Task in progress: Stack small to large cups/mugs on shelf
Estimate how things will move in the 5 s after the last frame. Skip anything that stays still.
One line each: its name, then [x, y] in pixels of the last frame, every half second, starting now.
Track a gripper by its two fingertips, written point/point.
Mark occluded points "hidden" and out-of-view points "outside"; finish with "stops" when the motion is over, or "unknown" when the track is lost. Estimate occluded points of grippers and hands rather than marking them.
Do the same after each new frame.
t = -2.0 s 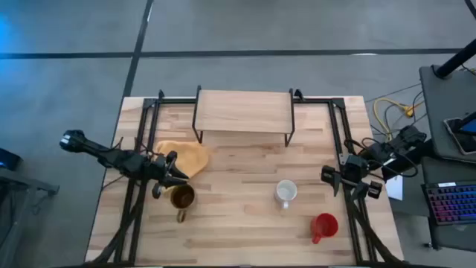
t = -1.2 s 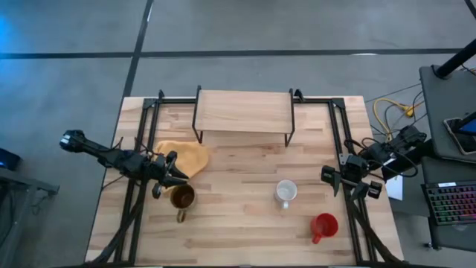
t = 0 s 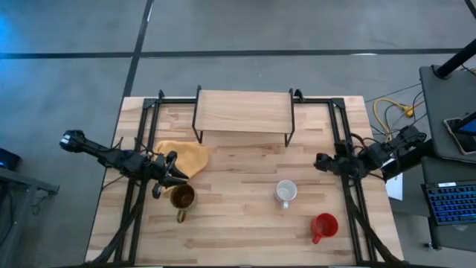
red mug: [324, 226] [324, 226] [324, 226] [324, 226] [324, 226] [324, 226] [324, 226] [324, 226] [325, 226] [326, 225] [324, 215]
robot's left gripper: [188, 179]/[187, 182] [188, 176]/[187, 179] [182, 168]/[181, 170] [182, 165]/[181, 167] [184, 166]/[183, 167] [187, 169]/[186, 171] [188, 170]/[186, 172] [189, 172]/[188, 173] stops
robot's right gripper: [322, 166]/[313, 164] [315, 159]/[309, 155] [316, 150]/[311, 145] [319, 142]/[314, 139] [315, 151]/[319, 144] [337, 187]/[342, 179] [329, 213]/[337, 207] [332, 218]/[338, 211] [331, 216]/[336, 208] [331, 215]/[334, 211] [328, 209]/[328, 209]

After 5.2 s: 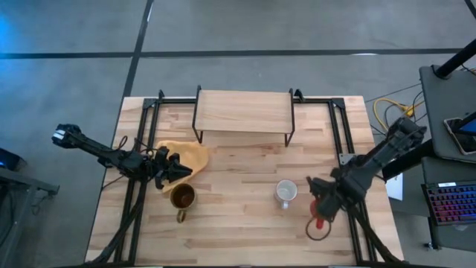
red mug: [323, 211] [306, 178] [284, 134] [275, 114] [275, 109] [279, 112] [278, 112] stops
robot's right gripper: [327, 198]/[327, 198] [310, 163]/[310, 163] [287, 120]/[287, 120] [271, 99]/[271, 99] [276, 96]/[276, 96] [280, 101]/[280, 101] [278, 102]/[278, 102] [278, 103]/[278, 101] [274, 100]/[275, 97] [279, 97]/[281, 94] [305, 152]/[312, 149]

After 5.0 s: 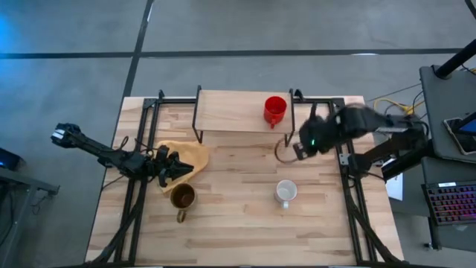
white mug: [286, 193] [286, 193] [286, 193] [286, 193] [286, 193] [286, 193] [284, 194] [273, 182] [258, 154] [249, 127] [248, 112]
robot's right gripper: [305, 152]/[312, 149] [301, 178]/[310, 175] [297, 183]/[305, 181] [295, 188]/[303, 186] [293, 189]/[300, 188] [293, 191]/[300, 189] [293, 190]/[294, 190] [285, 176]/[285, 176] [257, 147]/[257, 147] [253, 122]/[253, 122] [255, 106]/[255, 106]

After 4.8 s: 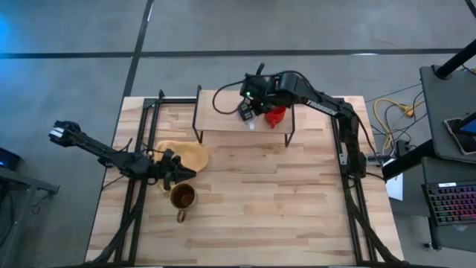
robot's left gripper: [195, 173]/[195, 174] [195, 173]/[194, 174] [195, 173]/[194, 174] [195, 173]/[194, 174] [195, 173]/[195, 174] [195, 173]/[195, 174] [195, 173]/[195, 174] [195, 173]/[194, 174] [195, 171]/[194, 173] [187, 173]/[187, 174] [163, 174]/[166, 176]
robot's right gripper: [256, 109]/[256, 108] [256, 101]/[256, 101] [258, 102]/[259, 101] [256, 104]/[257, 104] [255, 105]/[256, 104] [255, 105]/[255, 105] [253, 105]/[256, 104] [253, 105]/[257, 103] [262, 93]/[266, 91] [266, 112]/[271, 109] [275, 135]/[281, 132]

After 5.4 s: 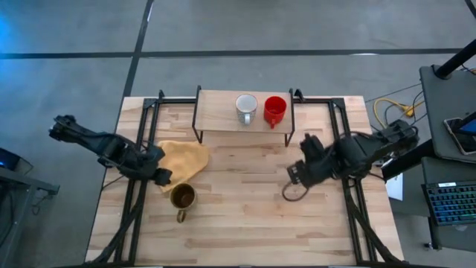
olive brown mug: [183, 199] [183, 199] [183, 199] [182, 201] [185, 199] [193, 183] [204, 147] [213, 114] [216, 106] stops
robot's left gripper: [168, 181]/[172, 183] [172, 192]/[177, 194] [173, 196]/[178, 197] [173, 198]/[176, 198] [174, 197]/[174, 197] [183, 183]/[183, 183] [191, 142]/[191, 142] [201, 108]/[201, 108] [204, 101]/[204, 101] stops
robot's right gripper: [297, 166]/[304, 163] [306, 171]/[314, 168] [306, 170]/[314, 166] [306, 168]/[313, 163] [305, 166]/[312, 162] [305, 166]/[312, 162] [304, 165]/[311, 160] [303, 162]/[310, 158] stops

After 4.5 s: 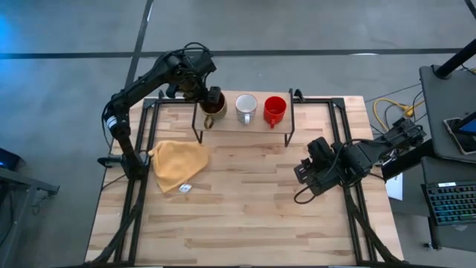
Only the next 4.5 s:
robot's right gripper: [302, 161]/[310, 156] [302, 161]/[310, 156] [302, 160]/[309, 156] [302, 160]/[310, 156] [302, 160]/[310, 156] [302, 160]/[310, 156] [302, 160]/[310, 156] [302, 160]/[310, 156] [303, 160]/[310, 155] [302, 151]/[309, 145]

